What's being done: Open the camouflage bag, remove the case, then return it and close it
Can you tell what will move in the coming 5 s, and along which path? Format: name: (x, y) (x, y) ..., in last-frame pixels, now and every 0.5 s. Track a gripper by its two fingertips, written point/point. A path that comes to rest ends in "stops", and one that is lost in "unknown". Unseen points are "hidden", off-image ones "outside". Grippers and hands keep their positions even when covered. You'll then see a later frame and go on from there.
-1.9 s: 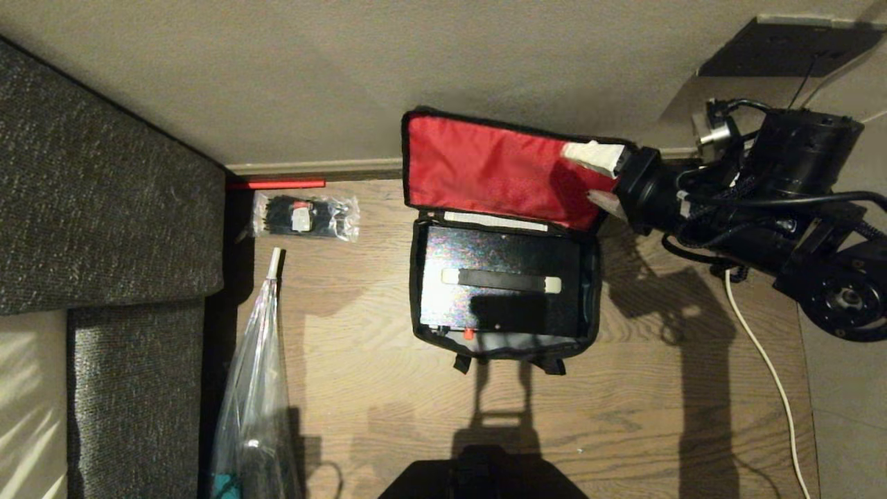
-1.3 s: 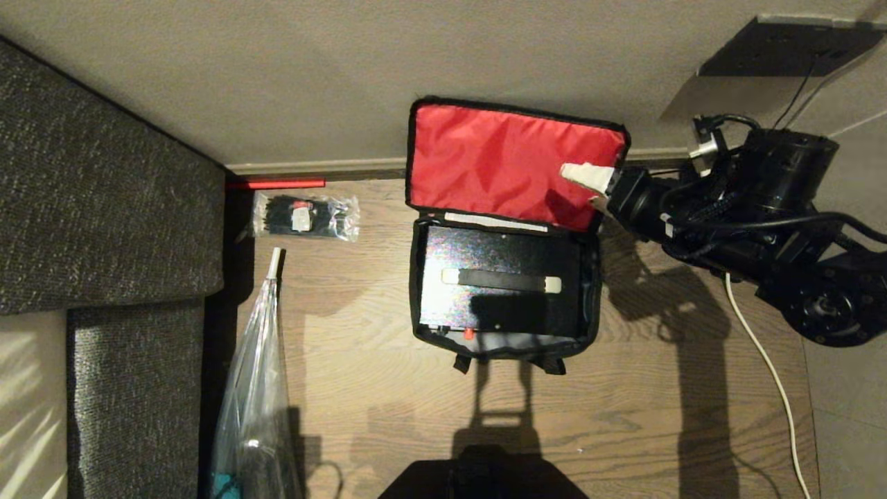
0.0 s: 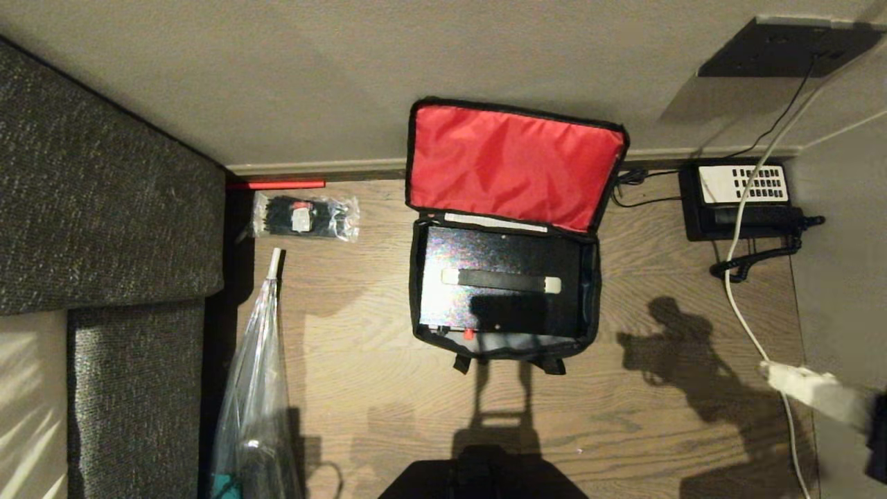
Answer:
robot's right gripper: (764, 360)/(765, 360) outside outside outside outside outside outside outside outside outside outside

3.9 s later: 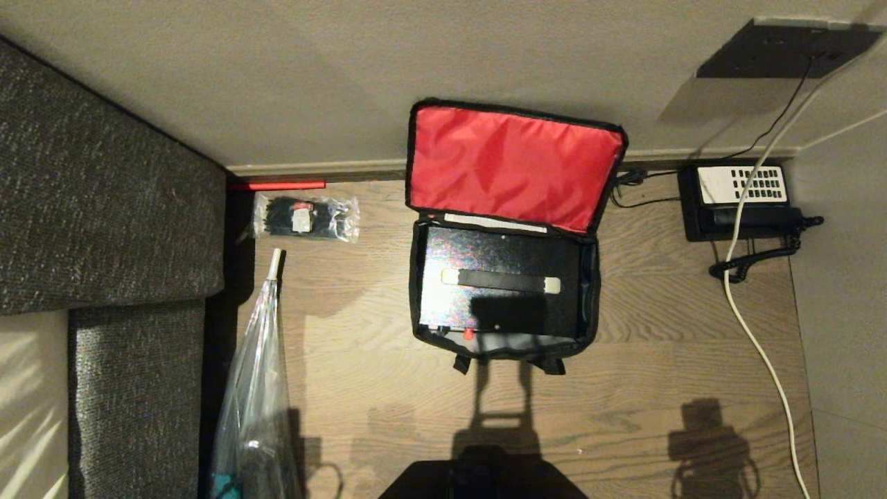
robot's right gripper: outside outside outside outside (657, 292)/(659, 292) (533, 288)/(551, 284) (529, 303)/(574, 281) (519, 290)/(566, 250) (514, 295)/(559, 248) (521, 288)/(570, 239) (523, 285)/(576, 236)

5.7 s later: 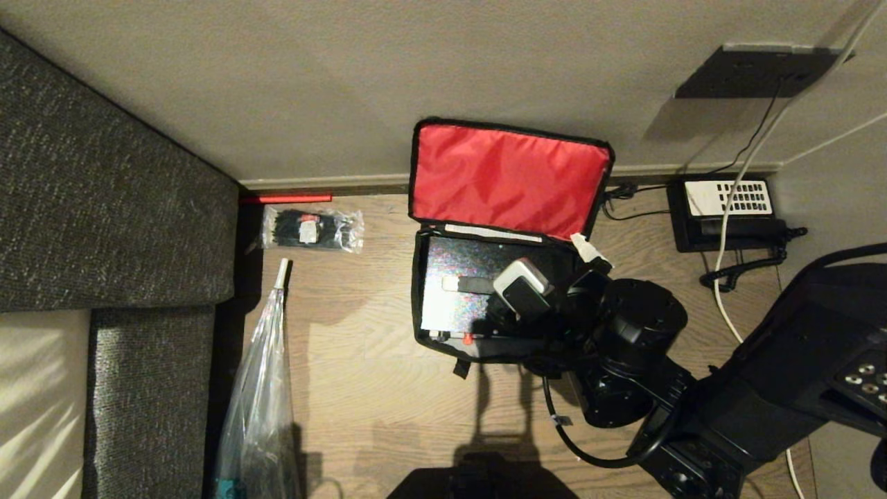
camouflage bag with red lining: (506, 241) (506, 234) (506, 227) (506, 222) (506, 222) (506, 222) (506, 222) (506, 222) (505, 217) stops
black case with strap handle: (498, 290) (498, 282) (498, 274) (498, 268) (498, 268) (498, 268) (498, 268) (498, 268) (499, 262) stops
robot's right gripper: (522, 285)/(575, 236) (521, 285)/(574, 237) (521, 283)/(575, 235) (520, 289)/(568, 241) (506, 280)/(539, 225) (504, 263)/(531, 208) (497, 278)/(525, 227) (492, 284)/(516, 233) (504, 263)/(520, 213) (510, 274)/(520, 225) (504, 265)/(517, 217)

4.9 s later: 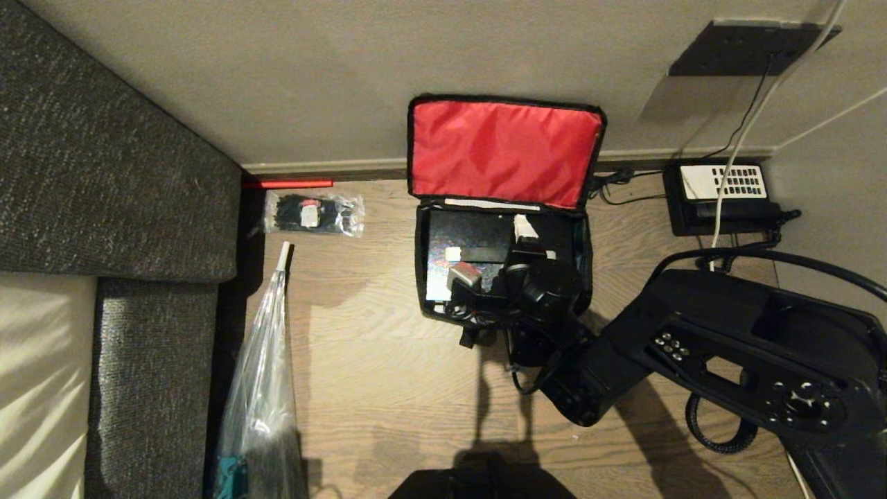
camouflage bag with red lining: (506, 215) (503, 210) (501, 204) (499, 199) (499, 197) (499, 194) (500, 192) (502, 191) (504, 191) (497, 195) (482, 201)
black case with strap handle: (500, 259) (499, 253) (498, 247) (498, 241) (498, 237) (498, 234) (499, 233) (500, 233) (502, 232) (492, 234) (467, 240)
robot's right gripper: (505, 266)/(518, 219) (503, 245)/(520, 199) (502, 242)/(520, 198) (504, 240)/(522, 198) (505, 237)/(523, 196) (505, 239)/(524, 199) (510, 230)/(516, 216) (511, 226)/(513, 221) (509, 221)/(511, 216) (493, 218)/(496, 213) (462, 215)/(464, 210)

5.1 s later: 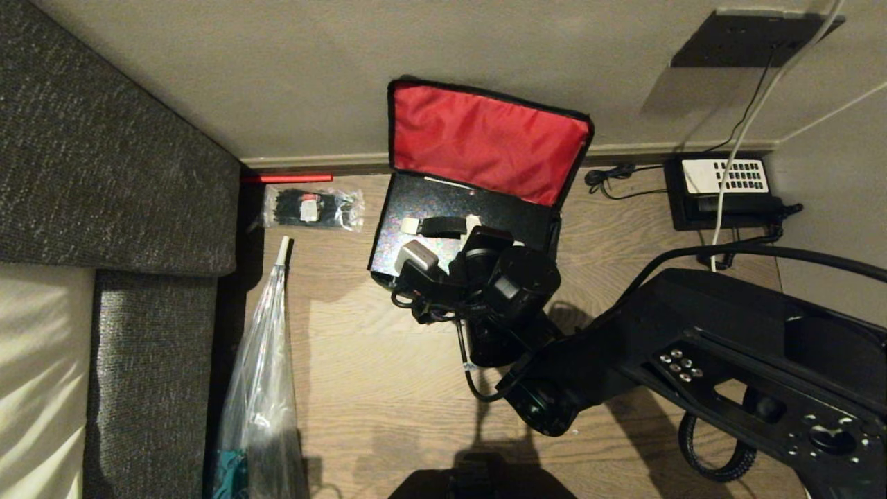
camouflage bag with red lining: (480, 202) (480, 202) (481, 202) (488, 203) (499, 205) stops
black case with strap handle: (464, 241) (465, 228) (465, 216) (470, 222) (478, 241) stops
robot's right gripper: (460, 216)/(463, 210) (459, 202)/(462, 196) (459, 190)/(462, 184) (472, 175)/(475, 168) (488, 148)/(490, 146) (496, 171)/(497, 169) (483, 224)/(483, 223) (492, 255)/(492, 254) (479, 257)/(480, 256) (473, 257)/(476, 251) (460, 268)/(476, 240)

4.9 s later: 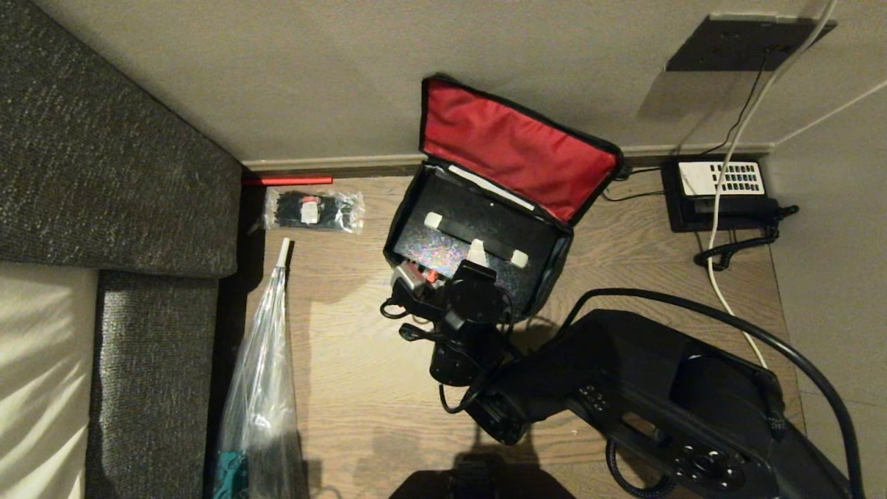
camouflage bag with red lining: (499, 205) (499, 205) (500, 204) (502, 201) (512, 195) (517, 193) (516, 194) (503, 197) (483, 195) stops
black case with strap handle: (477, 243) (477, 243) (478, 241) (482, 237) (492, 233) (496, 231) (494, 233) (479, 233) (470, 218) (483, 202) (491, 193)
robot's right gripper: (460, 269)/(475, 243) (477, 255)/(497, 222) (489, 250)/(509, 217) (508, 240)/(525, 207) (514, 236)/(528, 207) (519, 226)/(520, 224) (508, 227)/(510, 225) (475, 206)/(477, 203) (459, 177)/(461, 173) (468, 147)/(470, 142) (540, 119)/(543, 113)

